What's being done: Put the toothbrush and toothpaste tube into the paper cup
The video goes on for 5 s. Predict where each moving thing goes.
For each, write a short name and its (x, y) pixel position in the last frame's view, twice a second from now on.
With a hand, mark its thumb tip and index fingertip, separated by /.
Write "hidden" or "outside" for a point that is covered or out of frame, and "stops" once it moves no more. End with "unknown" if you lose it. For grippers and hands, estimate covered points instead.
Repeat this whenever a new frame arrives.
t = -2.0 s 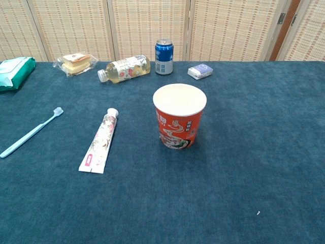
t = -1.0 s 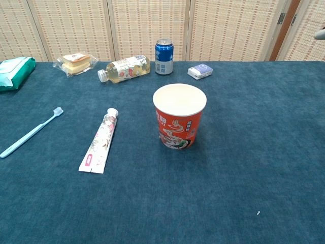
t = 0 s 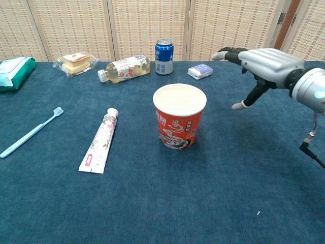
red paper cup: (179, 115) (179, 115) (168, 116) (152, 117) (148, 117) stops
left robot hand: outside outside outside outside outside outside outside outside (0, 146)/(26, 95) (10, 145)/(39, 95) (15, 149)/(42, 100)
right robot hand: (233, 107)/(213, 58) (206, 117)/(186, 70) (188, 122)/(169, 75) (173, 126)/(156, 77) (181, 119)/(159, 64) (243, 89)/(219, 22) outside outside outside outside outside

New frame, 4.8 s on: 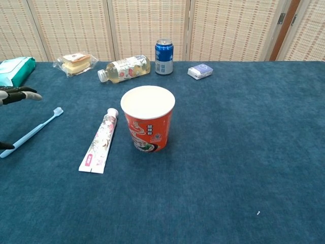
light blue toothbrush: (32, 133) (32, 133) (32, 133) (32, 133) (32, 133) (32, 132) (32, 132) (32, 132) (34, 131) (35, 130) (37, 129)
left robot hand: (14, 147)/(41, 98) (17, 151)/(44, 104) (15, 151)/(42, 104) (14, 151)/(41, 105) (15, 152)/(42, 106) (12, 146)/(36, 100) (15, 144)/(39, 98) (13, 149)/(39, 102) (12, 146)/(36, 100) (13, 141)/(35, 97) (21, 131)/(40, 89)

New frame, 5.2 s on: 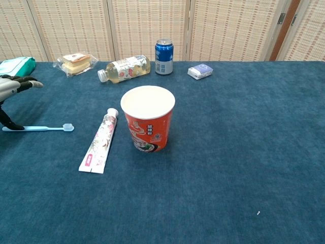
left robot hand: (23, 129)/(42, 86) (26, 132)/(48, 90) (25, 135)/(35, 112) (29, 132)/(39, 115) (31, 134)/(38, 120) (30, 134)/(32, 124) (34, 130)/(33, 126) (35, 130)/(39, 120) (35, 130)/(53, 104) (34, 133)/(52, 107) (35, 133)/(43, 122)

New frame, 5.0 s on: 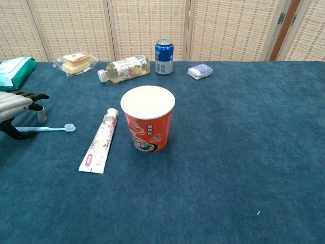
light blue toothbrush: (39, 129) (37, 131) (38, 128) (38, 116) (44, 84) (82, 62) (123, 51) (149, 47) (158, 55) (159, 70) (159, 94)
left robot hand: (35, 133)/(43, 122) (34, 134)/(34, 128) (34, 132)/(34, 125) (34, 120)/(35, 114) (39, 90)/(40, 84) (73, 74)/(75, 67) (116, 65)/(117, 59) (142, 61)/(143, 56) (153, 67)/(153, 64) (156, 80)/(157, 79) (155, 85)/(161, 75)

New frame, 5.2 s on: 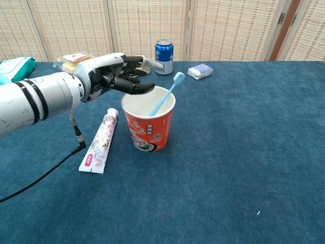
floral toothpaste tube: (101, 144) (101, 144) (101, 144) (101, 144) (101, 144) (101, 144) (101, 144) (101, 144) (100, 144) (98, 142) (94, 136)
left robot hand: (154, 85)/(163, 68) (112, 97)/(128, 63) (73, 115)/(94, 66) (79, 141)/(97, 93) (100, 148)/(112, 101) (107, 149)/(115, 102) (113, 153)/(120, 106) (114, 154)/(121, 107) (112, 153)/(119, 106) (108, 152)/(117, 105) (98, 145)/(106, 98)

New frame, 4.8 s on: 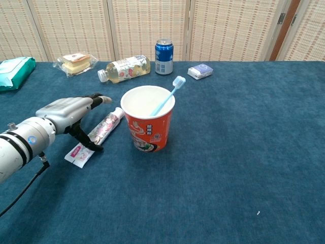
floral toothpaste tube: (95, 139) (91, 131) (92, 125) stops
left robot hand: (103, 148)/(111, 101) (90, 140)/(98, 94) (83, 132)/(89, 88) (81, 133)/(93, 88) (75, 134)/(94, 91) (76, 134)/(94, 100) (77, 136)/(92, 108) (77, 139)/(88, 115) (83, 139)/(91, 118) (88, 136)/(91, 119) (88, 137)/(89, 120)

